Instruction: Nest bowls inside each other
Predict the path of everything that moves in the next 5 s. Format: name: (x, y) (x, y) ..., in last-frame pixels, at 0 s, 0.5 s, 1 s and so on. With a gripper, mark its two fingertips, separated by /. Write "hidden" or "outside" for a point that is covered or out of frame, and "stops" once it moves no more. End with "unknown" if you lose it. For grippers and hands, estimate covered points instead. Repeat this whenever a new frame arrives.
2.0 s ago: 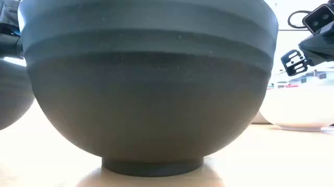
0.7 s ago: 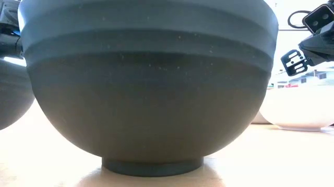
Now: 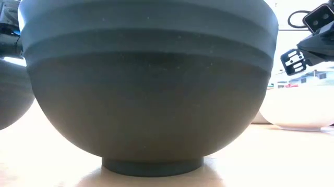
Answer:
left gripper: (42, 48)/(48, 48) (48, 37)/(55, 37) (52, 13)/(62, 13) outside outside outside outside outside outside outside outside
right gripper: (297, 45)/(299, 47) (268, 24)/(271, 29) outside outside outside outside outside outside outside outside outside

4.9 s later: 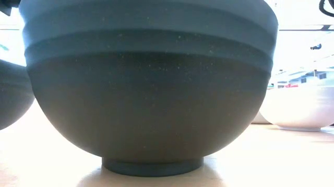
dark gray bowl: hidden hidden (329, 81) (306, 55) (298, 64) (297, 78) (300, 89) (300, 93) (300, 92) (301, 93) (302, 96)
right gripper: outside outside outside (319, 43)/(321, 41) (313, 59)/(316, 57) (309, 76)/(312, 74) (312, 87)/(315, 85) (312, 90)/(315, 88) (309, 88)/(312, 86) (310, 88)/(315, 86) (307, 85)/(314, 83)

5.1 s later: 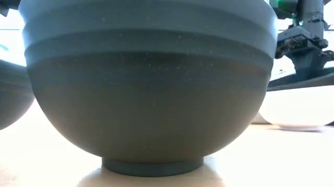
dark gray bowl: (302, 96) (301, 97) (301, 97) (300, 97) (300, 97) (300, 97) (300, 97) (300, 97) (300, 97) (294, 97) (286, 79)
white round bowl: (299, 108) (299, 107) (298, 107) (298, 107) (297, 107) (297, 107) (297, 107) (297, 107) (297, 107) (292, 107) (285, 88)
right gripper: (307, 85)/(314, 83) (309, 76)/(315, 75) (308, 76)/(314, 76) (305, 78)/(311, 78) (303, 81)/(309, 80) (302, 76)/(307, 76) (304, 75)/(309, 75) (307, 83)/(317, 82) (308, 97)/(317, 95) (304, 98)/(309, 96) (290, 80)/(294, 78)

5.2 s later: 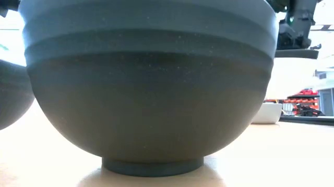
dark gray bowl: (283, 70) (264, 66) (254, 80) (250, 90) (248, 96) (246, 102) (248, 103) stops
white round bowl: (281, 78) (263, 73) (254, 86) (250, 96) (247, 102) (245, 108) (247, 109) stops
shallow white dish: (254, 113) (254, 113) (254, 113) (252, 113) (249, 113) (245, 113) (247, 113) stops
right gripper: (283, 71)/(287, 69) (267, 65)/(271, 64) (257, 79)/(261, 78) (252, 89)/(256, 88) (251, 94)/(255, 94) (250, 100)/(254, 100) (252, 101)/(257, 101) (256, 98)/(263, 99) (265, 90)/(272, 92) (271, 77)/(278, 79) (260, 65)/(267, 68)

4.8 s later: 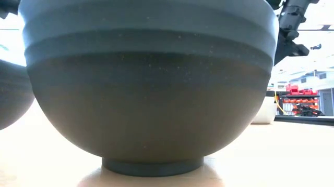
right gripper: (264, 66)/(271, 68) (254, 64)/(260, 67) (254, 63)/(260, 65) (255, 62)/(262, 65) (256, 61)/(263, 64) (257, 61)/(264, 64) (257, 61)/(264, 64) (257, 61)/(264, 64) (257, 61)/(264, 64) (258, 62)/(265, 65) (262, 64)/(269, 66)

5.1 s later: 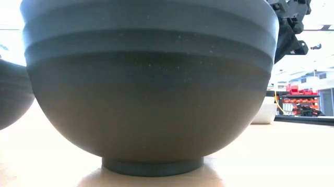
white round bowl: (34, 108) (34, 108) (36, 107) (46, 103) (67, 99) hidden hidden hidden hidden hidden hidden

